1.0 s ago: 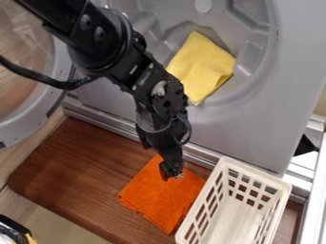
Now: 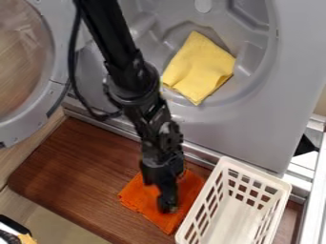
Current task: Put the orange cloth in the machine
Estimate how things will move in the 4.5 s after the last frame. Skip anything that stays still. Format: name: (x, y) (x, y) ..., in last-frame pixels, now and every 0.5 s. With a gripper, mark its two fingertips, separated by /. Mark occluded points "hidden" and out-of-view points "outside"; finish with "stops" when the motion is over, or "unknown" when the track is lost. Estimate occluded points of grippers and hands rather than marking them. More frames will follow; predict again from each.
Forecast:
orange cloth: (162, 193) (165, 192) (158, 188) (155, 160) (166, 111) (182, 66) (187, 57) (187, 61) (185, 61) (181, 63)
black robot gripper: (168, 210)/(177, 176) (173, 206)/(175, 193) (166, 203)/(167, 195) (161, 177)/(161, 168) (168, 128)/(168, 119) (184, 78)/(184, 70) (190, 70)/(191, 62) (189, 81)/(191, 71) (185, 81)/(183, 59) (180, 73)/(173, 42)

